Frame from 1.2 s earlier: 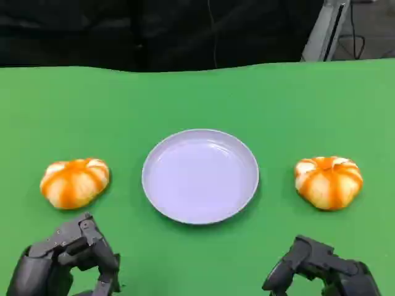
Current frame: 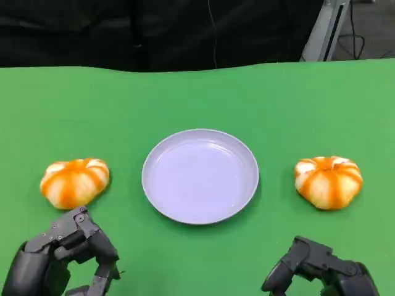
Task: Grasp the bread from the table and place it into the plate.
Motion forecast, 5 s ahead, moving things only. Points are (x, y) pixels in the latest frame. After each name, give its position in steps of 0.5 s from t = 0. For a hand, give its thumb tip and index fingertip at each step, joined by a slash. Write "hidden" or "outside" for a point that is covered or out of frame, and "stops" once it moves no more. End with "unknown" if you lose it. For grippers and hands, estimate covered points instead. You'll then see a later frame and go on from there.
orange striped bread roll: (75, 183) (75, 183) (75, 183) (75, 183) (75, 183) (75, 183) (75, 183) (76, 183) (80, 182) (100, 165) (132, 133)
left robot hand: (116, 259)/(118, 259) (116, 259)/(118, 259) (116, 259)/(119, 258) (112, 251)/(118, 227) (100, 222)/(107, 139) (94, 212)/(103, 132) (91, 208)/(99, 137) (87, 203)/(92, 152) (86, 197)/(90, 164) (102, 180)/(106, 149) (130, 156)/(138, 117)

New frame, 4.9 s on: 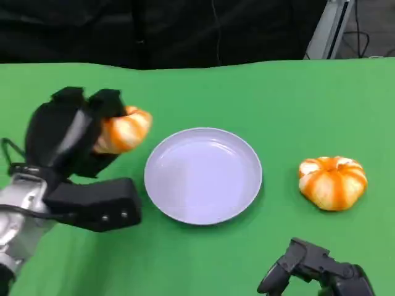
orange striped bread roll: (120, 129) (180, 145) (198, 160) (205, 176) (212, 192) (213, 195) (213, 195) (213, 195) (213, 195) (212, 195) (209, 196)
left robot hand: (118, 153)/(125, 115) (177, 167)/(189, 129) (190, 174)/(203, 133) (193, 179)/(206, 136) (196, 184)/(208, 138) (196, 183)/(208, 132) (194, 182)/(207, 128) (193, 182)/(207, 128) (188, 184)/(205, 126) (182, 186)/(201, 133) (144, 210)/(163, 194)

